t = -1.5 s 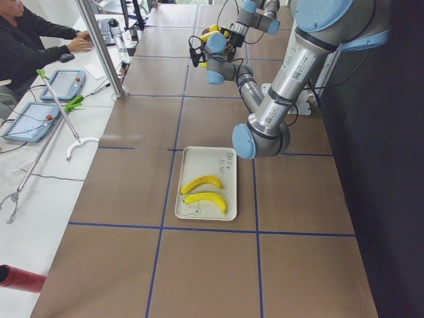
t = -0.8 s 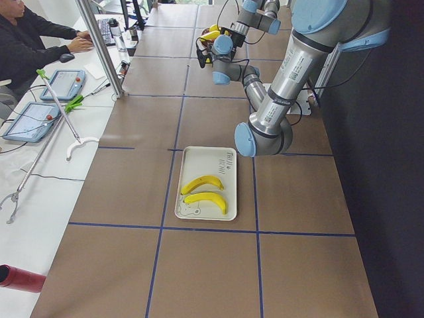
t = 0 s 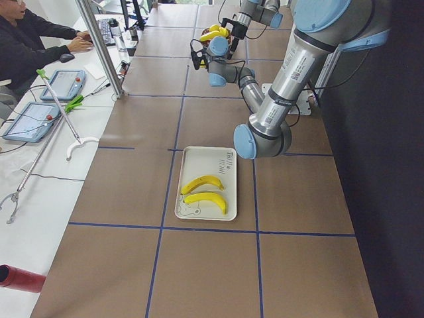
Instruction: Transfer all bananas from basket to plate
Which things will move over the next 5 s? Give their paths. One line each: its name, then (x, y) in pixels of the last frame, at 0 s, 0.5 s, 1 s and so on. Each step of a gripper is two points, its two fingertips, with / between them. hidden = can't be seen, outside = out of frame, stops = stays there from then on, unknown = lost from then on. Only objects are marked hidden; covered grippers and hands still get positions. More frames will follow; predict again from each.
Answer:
yellow banana: (212, 66) (207, 92) (202, 119) (200, 139) (202, 153) (205, 166) (206, 175) stops
yellow banana: (212, 35) (212, 35) (212, 35) (212, 35) (212, 35) (212, 35) (212, 35) (212, 35) (211, 31) (209, 26) (208, 21)
robot's left gripper: (207, 68)/(205, 62) (194, 94)/(192, 89) (192, 139)/(190, 134) (200, 168)/(199, 162) (197, 155)/(193, 139) (193, 134)/(189, 118) (194, 130)/(191, 115) (194, 129)/(190, 114) (193, 128)/(190, 113) (191, 127)/(188, 112) (191, 125)/(188, 110)
robot's right gripper: (229, 60)/(228, 60) (231, 50)/(230, 51) (219, 43)/(220, 42) (211, 38)/(212, 35) (211, 32)/(211, 27) (217, 28)/(215, 22) (217, 34)/(216, 27) (218, 38)/(216, 32) (219, 38)/(218, 35) (217, 31)/(217, 29) (213, 21)/(213, 20)

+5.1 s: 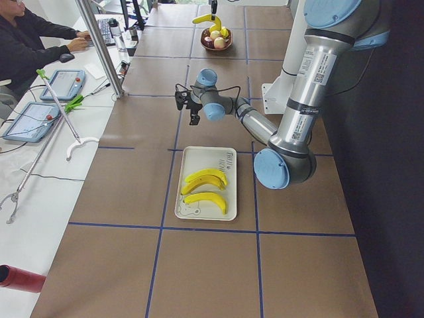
yellow banana: (208, 21) (211, 36) (214, 52) (214, 63) (212, 65) (214, 65) (214, 65) (214, 65) (213, 66) (209, 71) (207, 85)
robot's left gripper: (191, 124)/(188, 109) (194, 113)/(190, 98) (195, 94)/(190, 79) (203, 74)/(198, 58) (207, 70)/(202, 55) (210, 73)/(205, 57) (214, 73)/(209, 58) (212, 68)/(211, 62) (212, 69)/(210, 63) (207, 69)/(205, 64) (196, 82)/(194, 77)
robot's right gripper: (212, 21)/(211, 21) (204, 33)/(204, 33) (212, 54)/(212, 55) (221, 64)/(220, 66) (224, 67)/(223, 69) (224, 67)/(223, 69) (224, 67)/(223, 68) (223, 67)/(223, 68) (224, 64)/(222, 67) (225, 59)/(223, 64) (228, 51)/(226, 56)

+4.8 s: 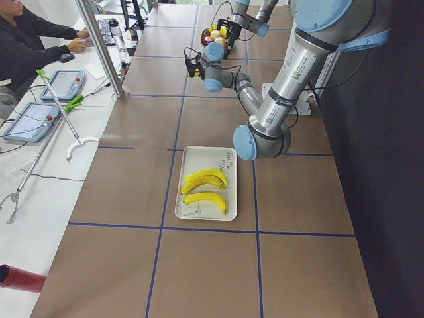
yellow banana: (206, 74) (207, 99) (209, 123) (210, 147) (209, 153) (207, 157) stops
robot's left gripper: (200, 75)/(198, 70) (191, 96)/(189, 90) (195, 129)/(193, 124) (203, 152)/(201, 147) (202, 160)/(198, 148) (200, 157)/(196, 143) (182, 171)/(185, 154) (174, 202)/(180, 180) (181, 228)/(186, 205) (183, 232)/(187, 209) (182, 232)/(187, 209)
robot's right gripper: (227, 55)/(225, 60) (222, 44)/(220, 48) (205, 33)/(205, 32) (202, 30)/(200, 26) (200, 28)/(199, 23) (198, 23)/(197, 17) (199, 11)/(197, 6) (201, 4)/outside (201, 4)/outside (206, 1)/outside (210, 1)/outside

